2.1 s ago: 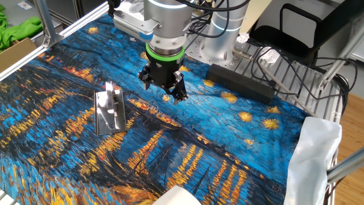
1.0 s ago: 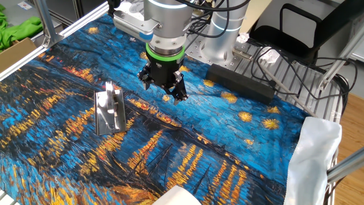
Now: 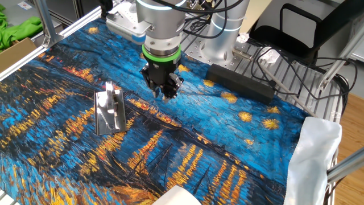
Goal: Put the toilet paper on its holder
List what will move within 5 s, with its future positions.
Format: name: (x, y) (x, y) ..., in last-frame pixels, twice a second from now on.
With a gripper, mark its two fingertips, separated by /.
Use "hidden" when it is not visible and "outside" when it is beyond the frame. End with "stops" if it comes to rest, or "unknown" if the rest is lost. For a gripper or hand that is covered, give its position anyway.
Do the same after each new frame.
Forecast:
gripper: (166, 100)/(158, 96) (161, 99)/(161, 99) (162, 100)/(162, 100) (166, 102)/(166, 102) (170, 112)/(170, 112) (169, 123)/(169, 123) (168, 134)/(168, 134) (167, 142)/(167, 142) stops

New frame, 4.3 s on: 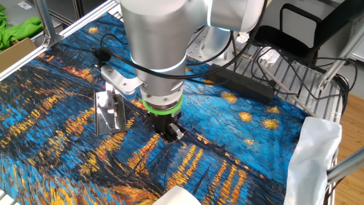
gripper: (167, 141)/(167, 141) (167, 142)/(167, 142) (168, 141)/(168, 141) (167, 142)/(167, 142) (167, 142)/(167, 142) (167, 141)/(167, 141) (167, 142)/(167, 142) (168, 142)/(168, 142) (171, 150)/(169, 148) (176, 168)/(171, 163) (181, 185)/(172, 174)

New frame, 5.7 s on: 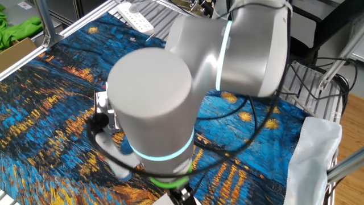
gripper: outside/(165, 179) outside/(167, 188) outside/(169, 193) outside/(170, 193) outside/(170, 194) outside/(170, 194) outside/(169, 194) outside/(169, 194) outside/(169, 199) outside/(169, 201) outside/(169, 204)

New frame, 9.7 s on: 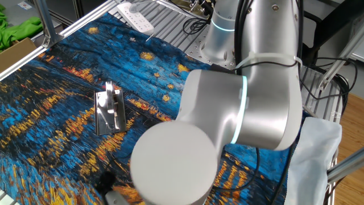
white toilet paper roll: hidden (177, 204) (176, 203) (173, 197) (173, 196) (172, 197) (172, 197) (172, 197) (172, 196) (174, 193) (173, 187)
gripper: outside/(166, 204) outside/(165, 198) outside/(163, 193) (185, 202)/(161, 183) (185, 203)/(161, 183) (185, 201)/(162, 181) (184, 204)/(161, 183) (185, 202)/(162, 181) (185, 203)/(162, 182) (185, 203)/(162, 181) (190, 191)/(165, 171)

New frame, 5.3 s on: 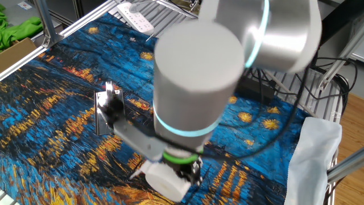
white toilet paper roll: (170, 177) (163, 161) (153, 153) (144, 148) (139, 147) stops
gripper: (186, 177)/(160, 158) (178, 158)/(151, 144) (168, 150)/(140, 140) (159, 145)/(131, 136) (155, 144)/(128, 135) stops

